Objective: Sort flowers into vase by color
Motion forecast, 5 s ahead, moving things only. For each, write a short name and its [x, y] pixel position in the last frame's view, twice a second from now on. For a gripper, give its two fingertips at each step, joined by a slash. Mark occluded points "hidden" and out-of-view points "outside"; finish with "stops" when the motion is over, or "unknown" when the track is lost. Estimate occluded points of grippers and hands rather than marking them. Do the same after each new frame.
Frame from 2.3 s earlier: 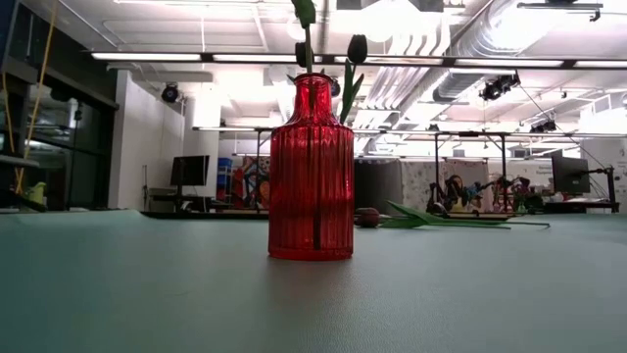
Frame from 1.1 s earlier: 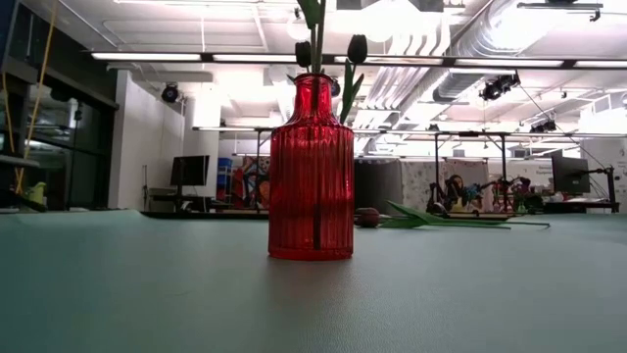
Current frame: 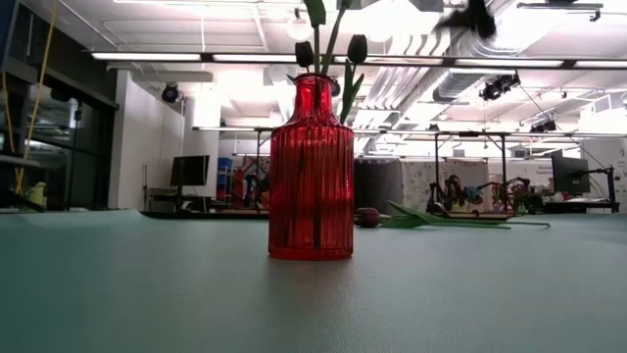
long-stemmed pink tulip: [431, 218] [431, 218] [431, 218] [424, 201] [416, 182] [417, 115] [431, 8] hidden hidden hidden [303, 23]
red tulip: [419, 218] [419, 218] [419, 218] [426, 219] [433, 220] [439, 221] stops
robot's left gripper: outside [264, 11]/outside [258, 38]/[270, 14] [254, 47]/[266, 27] [249, 53]/[262, 36] [226, 20]/[235, 4] [241, 14]/outside outside outside outside outside
robot's right gripper: outside/[415, 31] [402, 151]/[427, 166] [379, 194]/[397, 203] [375, 210]/[391, 216] [380, 225]/[391, 226] [389, 125]/[389, 125] outside outside outside outside outside

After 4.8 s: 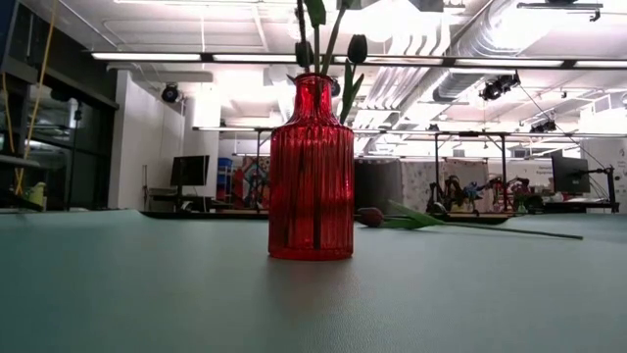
long-stemmed pink tulip: [303, 31] [304, 14] [311, 33] [315, 45] [315, 54] [315, 64] [311, 82] [309, 90] stops
robot's left gripper: outside outside outside outside outside outside outside outside [129, 23]/outside outside outside

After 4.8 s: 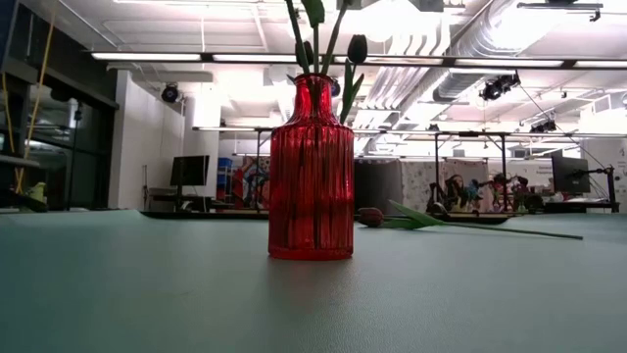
red tulip: hidden hidden [57, 88] [167, 29] [266, 15] [331, 29] [312, 47] [308, 59] [298, 67] [288, 66] [278, 65]
robot's left gripper: outside outside outside outside outside outside [312, 26]/[312, 26] [307, 47]/[307, 47] [296, 64]/[303, 50] [244, 31]/outside outside
robot's right gripper: outside outside outside outside outside outside outside outside outside outside outside/[460, 32]

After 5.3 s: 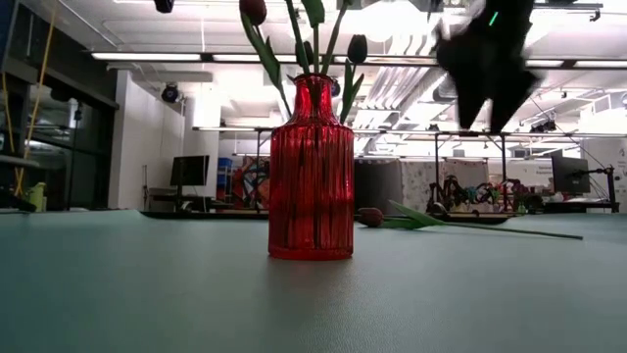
red tulip: [439, 221] [439, 221] [439, 221] [458, 176] [411, 8] [321, 12] [319, 25] [316, 39] [312, 54] [310, 73] [308, 92]
dark tulip: [349, 93] [337, 92] [325, 90] stops
robot's right gripper: [466, 128]/[493, 132] [414, 185]/[431, 195] [414, 229]/[427, 229] [448, 173]/[448, 173] [402, 1]/[402, 1] outside [307, 5]/[307, 5] [315, 15]/[315, 15] [303, 43]/[303, 43] [314, 40]/[315, 45] [346, 2]/[347, 40]

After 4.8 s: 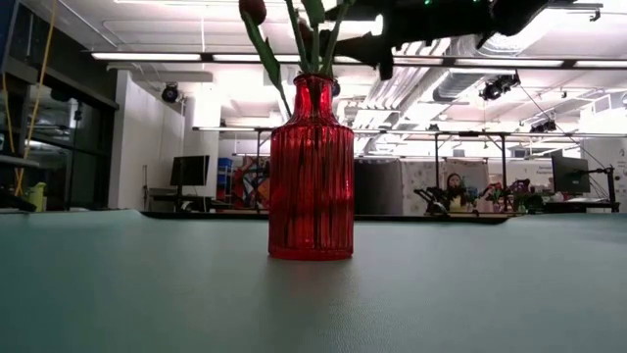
red tulip: [312, 86] [303, 100] stops
leafy tulip: hidden hidden hidden hidden hidden hidden hidden hidden hidden [317, 34] [319, 47]
robot's left gripper: outside outside [58, 45]/outside outside outside [155, 35]/[156, 34] outside outside [319, 12]/[319, 12] [321, 14]/[321, 14] [324, 14]/[331, 7]
robot's right gripper: [324, 19]/[327, 45] outside/[382, 9] outside/[396, 20] outside/[393, 39] stops

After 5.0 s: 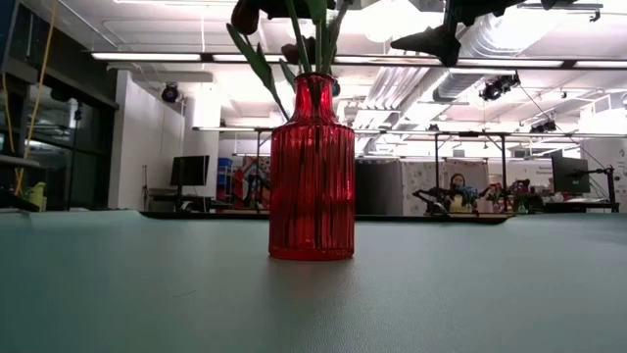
red tulip: [303, 100] [303, 100] [293, 98] [287, 96] stops
red tulip: [263, 69] [253, 59] [232, 40] [238, 22] [273, 9] [284, 8] [288, 8] [292, 9] [296, 9] [304, 10] [327, 17]
leafy tulip: [319, 47] [319, 61] [316, 61] [315, 61] [315, 61] [315, 61] [315, 61] [315, 61] [315, 61] [317, 63] [322, 70]
robot's left gripper: [324, 14]/[331, 7] [302, 10]/outside outside outside outside outside outside outside outside outside outside
robot's right gripper: outside/[392, 44] outside/[393, 45] outside/[393, 45] outside/[393, 45] outside outside outside outside outside outside outside

